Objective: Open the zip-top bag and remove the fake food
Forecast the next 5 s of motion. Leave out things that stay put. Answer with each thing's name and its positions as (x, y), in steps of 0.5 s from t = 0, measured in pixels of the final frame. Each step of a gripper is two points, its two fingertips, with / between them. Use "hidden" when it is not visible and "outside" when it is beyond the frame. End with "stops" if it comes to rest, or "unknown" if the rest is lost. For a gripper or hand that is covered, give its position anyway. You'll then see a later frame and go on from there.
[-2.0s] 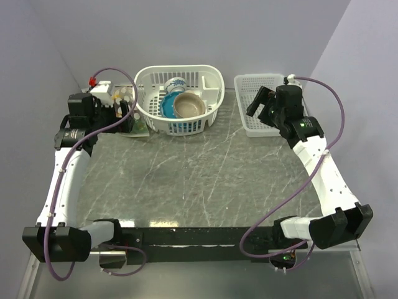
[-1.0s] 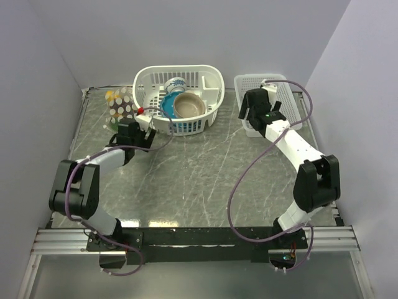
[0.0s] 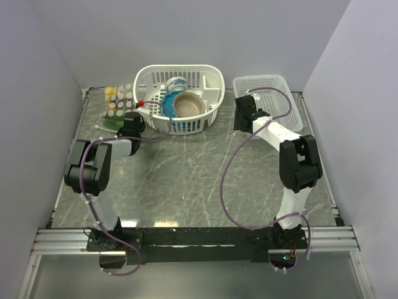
polka-dot zip-top bag of fake food: (118, 109) (121, 137) (119, 159) (115, 161) (115, 162) (116, 164) (116, 167) (116, 170) stops
shallow white perforated basket: (267, 106) (261, 120) (250, 143) (230, 162) (218, 171) (215, 173) stops
robot's left gripper: (128, 126)/(128, 126) (110, 126)/(110, 126) (104, 137)/(104, 137) (104, 146)/(104, 146) (105, 146)/(105, 146) (105, 147)/(105, 147) (105, 150)/(105, 150) (105, 152)/(105, 152) stops
robot's right gripper: (240, 128)/(252, 129) (230, 147)/(240, 147) (216, 176)/(226, 176) (168, 198)/(179, 193) (168, 207)/(186, 198) (197, 164)/(219, 160) (206, 165)/(227, 158) (202, 198)/(216, 179) (196, 218)/(205, 196) (200, 224)/(206, 208) (194, 213)/(196, 210)

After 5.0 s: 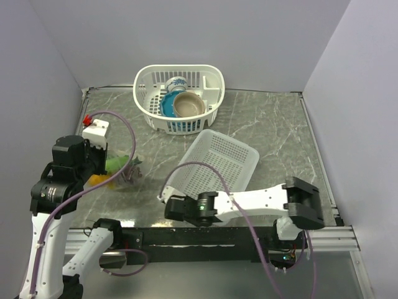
polka-dot zip-top bag of fake food: (115, 171) (114, 173) (115, 172) (116, 174) (134, 191) (146, 202) (146, 194) (148, 179) (149, 168) (155, 157) (164, 151)
shallow white perforated basket: (213, 175) (214, 166) (222, 169) (218, 172) (218, 172) (218, 172) (218, 172) (218, 172) (220, 171) (225, 169) (225, 169)
robot's left gripper: (105, 155)/(105, 155) (104, 156)/(104, 156) (103, 156)/(103, 156) (108, 158)/(108, 158) (123, 157)/(128, 160) (127, 174)/(131, 177) (127, 167)/(135, 173) (116, 147)/(134, 163) (110, 140)/(133, 154) (106, 124)/(131, 131) (130, 117)/(149, 130)
robot's right gripper: (192, 213)/(194, 209) (174, 186)/(177, 184) (178, 185)/(183, 184) (152, 171)/(172, 161) (143, 177)/(153, 153) (154, 216)/(158, 190) (154, 241)/(158, 216) (153, 175)/(153, 175) (159, 160)/(159, 160) (153, 151)/(153, 151) (170, 141)/(170, 141)

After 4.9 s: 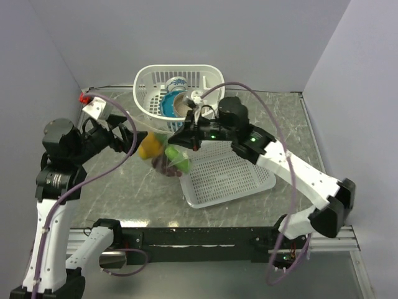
polka-dot zip-top bag of fake food: (163, 149) (170, 161) (184, 164) (188, 174) (189, 173) (186, 177) (184, 179) (173, 176) (143, 161) (118, 173) (107, 181)
robot's left gripper: (127, 117)/(147, 131) (145, 128)/(156, 150) (146, 137)/(151, 162) (149, 132)/(151, 155) (155, 151)/(153, 178) (155, 147)/(153, 173) (152, 145)/(151, 169) (154, 157)/(154, 158) (132, 141)/(132, 141) (123, 138)/(124, 140) (109, 129)/(112, 132)
robot's right gripper: (168, 140)/(168, 140) (178, 151)/(178, 151) (195, 151)/(195, 151) (200, 164)/(200, 164) (200, 164)/(200, 164) (193, 170)/(193, 170) (190, 173)/(190, 173) (186, 171)/(186, 171) (183, 172)/(184, 162) (160, 152)/(167, 134) (148, 171)/(156, 153)

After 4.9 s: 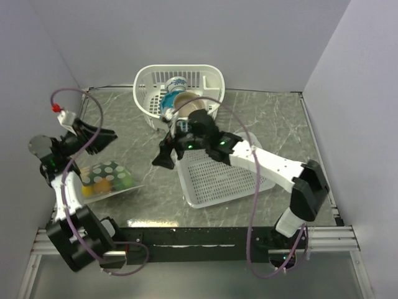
polka-dot zip-top bag of fake food: (107, 181) (104, 181) (103, 181) (104, 178) (131, 166) (139, 164) (142, 162) (143, 162) (142, 162) (141, 160) (140, 159)
robot's left gripper: (114, 132)/(117, 136) (106, 130)/(109, 133) (103, 127)/(108, 131) (101, 124)/(108, 130) (99, 101)/(114, 112) (102, 137)/(114, 148) (115, 152)/(126, 168) (133, 154)/(140, 172) (135, 158)/(135, 158) (126, 151)/(126, 151) (126, 150)/(126, 150)
robot's right gripper: (152, 163)/(160, 146) (138, 189)/(143, 166) (123, 197)/(123, 173) (116, 190)/(117, 178) (147, 153)/(147, 153) (149, 152)/(149, 152) (157, 145)/(157, 145) (157, 145)/(157, 145) (157, 148)/(157, 148) (152, 152)/(158, 135) (127, 156)/(128, 136)

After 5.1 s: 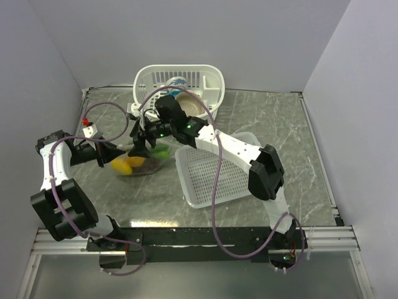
robot's left gripper: (126, 150)/(126, 150) (127, 150)/(128, 151) (128, 149)/(128, 149) (128, 149)/(129, 149) (129, 150)/(129, 150) (129, 150)/(129, 150) (130, 150)/(130, 151) (130, 150)/(130, 151) (130, 150)/(130, 151) (131, 151)/(131, 152) (127, 140)/(127, 142)
robot's right gripper: (128, 156)/(129, 138) (122, 150)/(123, 140) (122, 151)/(122, 142) (121, 151)/(121, 145) (128, 151)/(128, 149) (142, 149)/(144, 140) (128, 153)/(127, 136) (126, 151)/(126, 141) (126, 149)/(126, 144) (129, 147)/(129, 146) (144, 145)/(144, 143)

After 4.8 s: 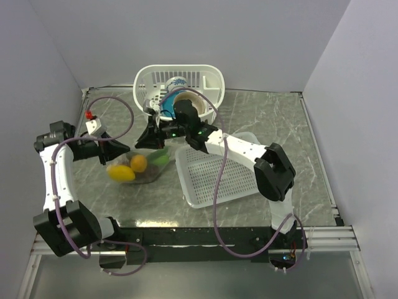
polka-dot zip-top bag of fake food: (138, 164) (142, 166) (141, 166) (142, 166) (142, 167) (137, 168) (129, 159) (128, 151) (126, 161) (124, 171) (124, 171)
robot's left gripper: (129, 148)/(130, 148) (132, 147)/(134, 153) (138, 145)/(141, 154) (140, 149)/(140, 149) (136, 148)/(136, 148) (135, 148)/(135, 148) (124, 132)/(124, 132) (111, 128)/(111, 128) (112, 134)/(112, 134) (124, 158)/(132, 166) (95, 135)/(116, 148)
robot's right gripper: (136, 146)/(136, 145) (144, 145)/(145, 143) (138, 148)/(138, 146) (136, 147)/(136, 145) (136, 145)/(136, 143) (142, 148)/(142, 146) (155, 144)/(156, 143) (169, 148)/(170, 147) (169, 152)/(179, 140) (153, 165)/(165, 150) (155, 153)/(170, 140)

